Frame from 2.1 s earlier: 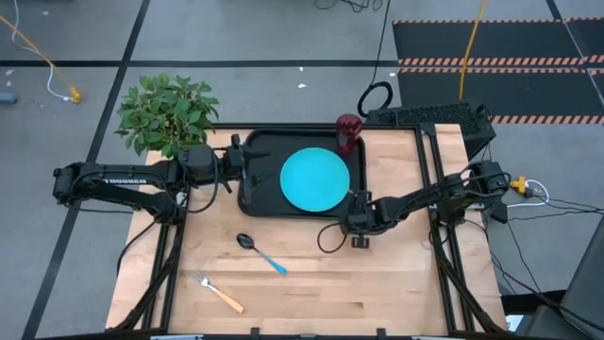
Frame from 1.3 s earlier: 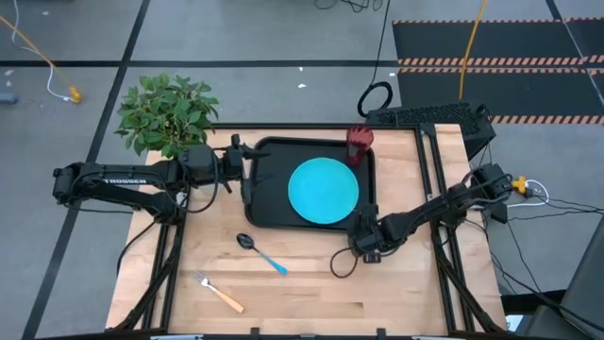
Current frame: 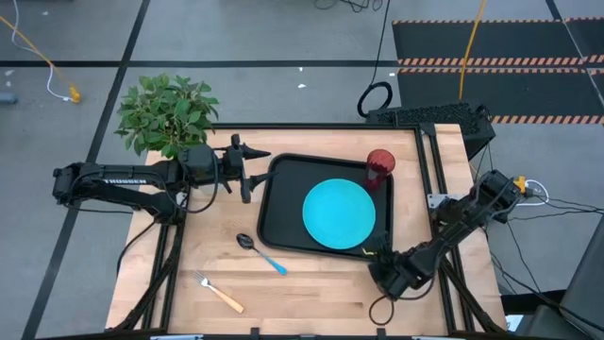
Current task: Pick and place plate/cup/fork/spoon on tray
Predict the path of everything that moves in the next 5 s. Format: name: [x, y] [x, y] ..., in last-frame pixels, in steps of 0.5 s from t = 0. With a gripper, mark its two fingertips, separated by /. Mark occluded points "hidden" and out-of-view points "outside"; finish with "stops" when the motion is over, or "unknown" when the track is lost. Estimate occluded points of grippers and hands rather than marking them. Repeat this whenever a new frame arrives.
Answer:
black tray: [327, 207] [327, 210] [327, 215] [327, 219] stops
turquoise plate: [339, 213] [338, 217] [338, 221] stops
red translucent cup: [379, 167] [378, 170] [375, 172] stops
robot's right gripper: [379, 264]/[377, 260] [380, 266]/[379, 264] [383, 270]/[381, 268] [383, 271]/[382, 268] [382, 277]/[380, 273] [382, 273]/[380, 268] [403, 241]/[404, 237] [371, 242]/[372, 237] [338, 228]/[339, 223] [317, 230]/[317, 224] [309, 190]/[311, 184]

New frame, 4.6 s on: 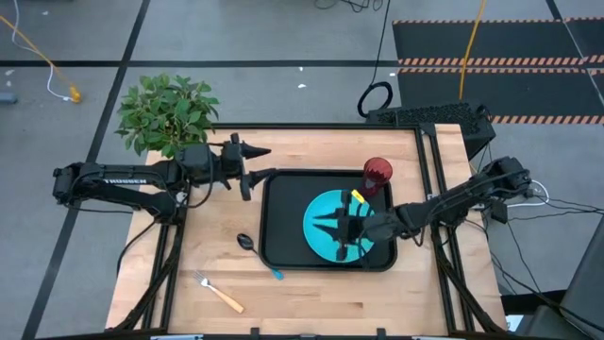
robot's left gripper: [271, 151]/[276, 169] [271, 151]/[275, 164] [271, 150]/[275, 163] [271, 150]/[275, 163] [274, 157]/[276, 170] [272, 147]/[274, 161] [264, 183]/[271, 195] [256, 214]/[262, 230] [254, 235]/[251, 253] stops
robot's right gripper: [314, 222]/[314, 217] [313, 176]/[315, 171] [310, 164]/[312, 159] [310, 173]/[312, 168] [311, 172]/[312, 168] [312, 174]/[312, 169] [312, 170]/[313, 165] [319, 163]/[320, 158] stops

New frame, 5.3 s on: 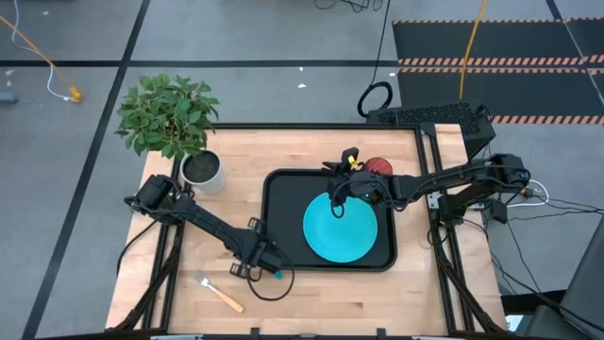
spoon with blue handle: [259, 256] [257, 258] [255, 260] [254, 258] [254, 258] [254, 258] [254, 258] [254, 258] [253, 249] [253, 238] [261, 222]
robot's left gripper: [252, 243]/[250, 249] [254, 245]/[252, 249] [244, 251]/[243, 255] [248, 243]/[246, 247] [255, 240]/[250, 249] [254, 239]/[247, 251] [253, 246]/[247, 255] [253, 249]/[248, 256] [246, 252]/[246, 252] [244, 234]/[244, 234] [260, 216]/[260, 216]
robot's right gripper: [322, 166]/[323, 162] [322, 167]/[323, 162] [323, 167]/[324, 163] [322, 167]/[323, 163] [325, 165]/[326, 161] [337, 161]/[339, 156] [342, 160]/[344, 155] [342, 160]/[344, 156] [342, 159]/[344, 154] [342, 153]/[345, 148] [348, 148]/[351, 144]

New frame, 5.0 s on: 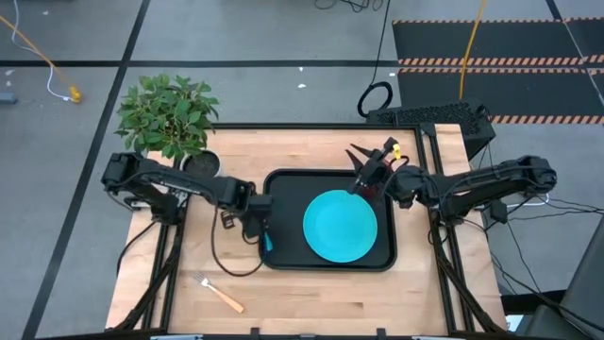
spoon with blue handle: [261, 222] [277, 223] stops
robot's left gripper: [260, 216]/[260, 216] [279, 216]/[279, 216] [276, 214]/[276, 214] [275, 217]/[273, 217] [277, 217]/[275, 217] [278, 215]/[274, 215] [285, 208]/[276, 208] [284, 211]/[278, 218] [266, 242]/[271, 252] [231, 276]/[232, 288] [248, 281]/[244, 291]
robot's right gripper: [348, 148]/[351, 144] [350, 148]/[354, 144] [350, 148]/[354, 144] [350, 148]/[354, 143] [350, 148]/[354, 143] [350, 148]/[353, 144] [350, 148]/[353, 144] [350, 147]/[353, 143] [340, 160]/[343, 155] [336, 175]/[338, 170] [339, 189]/[340, 184]

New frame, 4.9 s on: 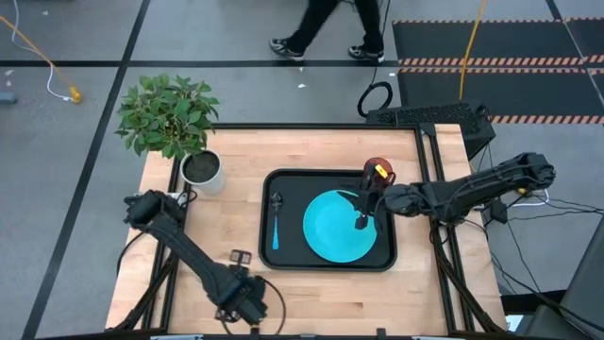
robot's left gripper: [239, 277]/[236, 288] [245, 267]/[240, 277] [245, 267]/[239, 276] [218, 279]/[215, 284] [209, 284]/[205, 289] [208, 285]/[201, 294] [208, 285]/[203, 292] [216, 281]/[211, 289] [215, 283]/[210, 291] [214, 285]/[214, 286] [215, 286]/[214, 286]
robot's right gripper: [338, 190]/[339, 184] [345, 185]/[347, 180] [345, 191]/[347, 186] [343, 192]/[346, 187] [337, 195]/[340, 191] [334, 202]/[336, 198] stops

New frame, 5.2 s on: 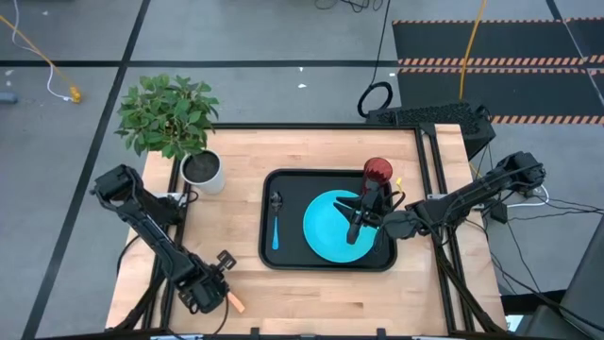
fork with peach handle: [223, 290] [229, 290] [251, 261] [274, 235] [283, 225] [287, 223] [290, 222] stops
robot's left gripper: [218, 282]/[217, 282] [227, 279]/[226, 279] [251, 249]/[250, 249] [275, 223]/[274, 223] [285, 216]/[284, 216] [291, 215]/[290, 215] [292, 213]/[289, 214] [294, 208]/[290, 208] [299, 191]/[296, 194] [308, 191]/[307, 196] [306, 185]/[306, 190]
robot's right gripper: [334, 201]/[337, 196] [334, 200]/[337, 196] [338, 196]/[340, 192] [349, 179]/[352, 175] [355, 161]/[358, 157] [359, 152]/[362, 148] [361, 147]/[365, 143] [362, 147]/[366, 143] [363, 147]/[367, 142] [363, 163]/[365, 159] [385, 190]/[388, 186]

